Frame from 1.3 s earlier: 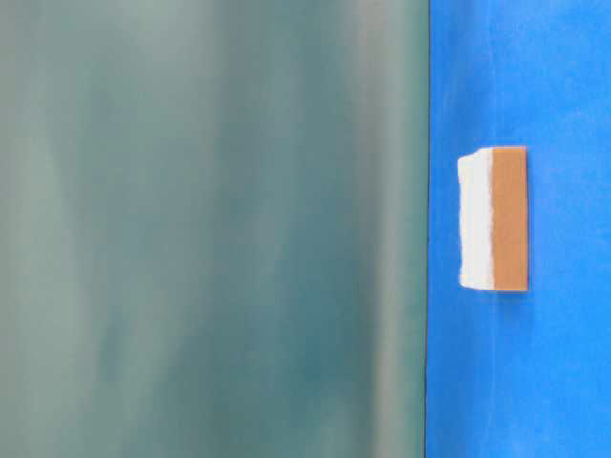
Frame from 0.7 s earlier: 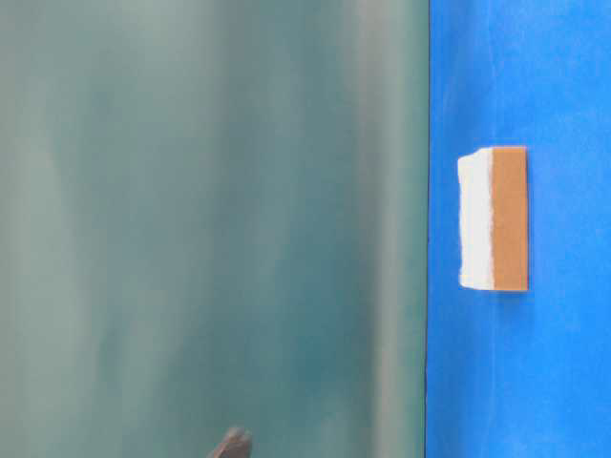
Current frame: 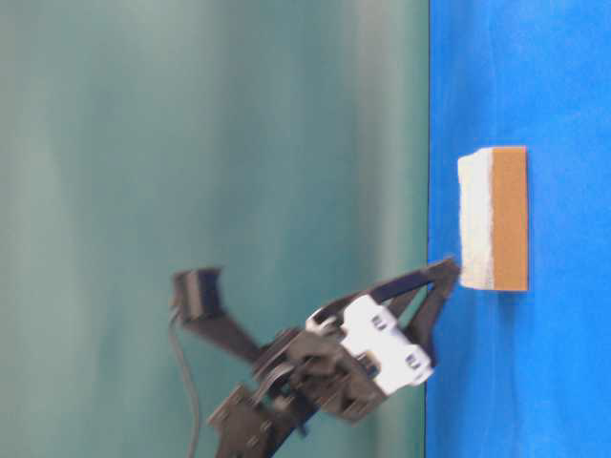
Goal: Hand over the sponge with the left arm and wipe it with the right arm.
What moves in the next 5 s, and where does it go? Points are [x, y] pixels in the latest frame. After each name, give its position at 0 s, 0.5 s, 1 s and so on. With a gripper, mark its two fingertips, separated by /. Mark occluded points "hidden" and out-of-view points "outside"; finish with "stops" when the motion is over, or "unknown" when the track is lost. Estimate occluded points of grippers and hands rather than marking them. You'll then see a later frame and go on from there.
white and brown sponge: [494, 219] [486, 218] [479, 218] [469, 217] [452, 213] [435, 210] [421, 207] [431, 213] [437, 217] [431, 213] [411, 185]
left gripper: [459, 267]/[451, 259] [472, 260]/[463, 253] [485, 253]/[476, 248] [492, 247]/[483, 243] [476, 248]/[466, 243] [461, 248]/[450, 243] [448, 248]/[438, 244] [451, 252]/[441, 246] [453, 254]/[442, 247] [452, 248]/[419, 241] [385, 296]/[351, 284]
right gripper: outside outside outside outside outside outside [303, 139]/[310, 131] [408, 191]/[400, 180] [444, 203]/[433, 194] [433, 196]/[426, 190] [411, 164]/[405, 158]

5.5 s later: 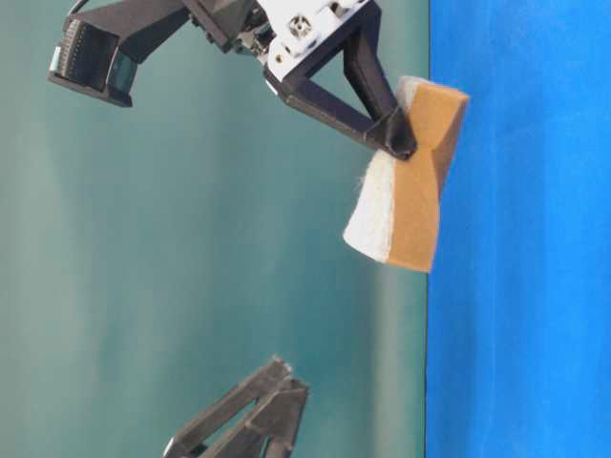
white and brown sponge: [408, 177] [535, 163] [570, 171] [536, 177] [527, 183] [593, 186] [541, 181] [527, 181] [563, 193] [552, 190] [544, 189]
right gripper: [410, 156]/[404, 149] [530, 144]/[523, 139] [562, 155]/[554, 151] [536, 163]/[528, 158] [535, 169]/[528, 164] [600, 171]/[597, 166] [538, 167]/[530, 162] [532, 166]/[524, 161] [574, 174]/[565, 168] [555, 174]/[546, 169] [540, 175]/[530, 169]

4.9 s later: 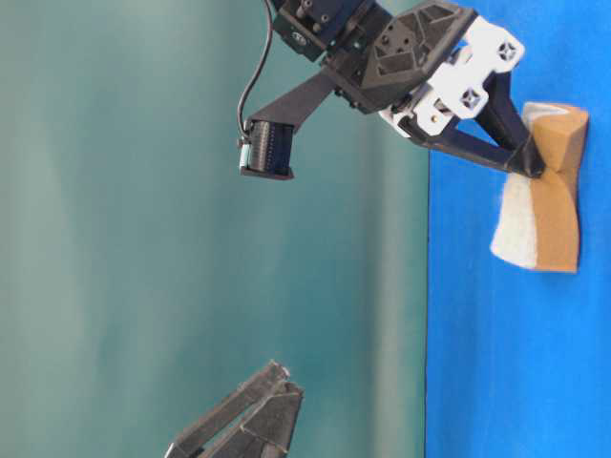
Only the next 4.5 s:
left gripper: [302, 390]/[280, 364] [302, 390]/[280, 364] [302, 390]/[280, 364] [297, 397]/[276, 370] [288, 408]/[271, 380] [280, 420]/[265, 389] outside outside outside outside
right gripper: [538, 175]/[531, 169] [547, 176]/[527, 171] [555, 178]/[523, 172] [502, 170]/[475, 164] [411, 156]/[400, 149] [320, 143]/[325, 134] outside outside outside outside

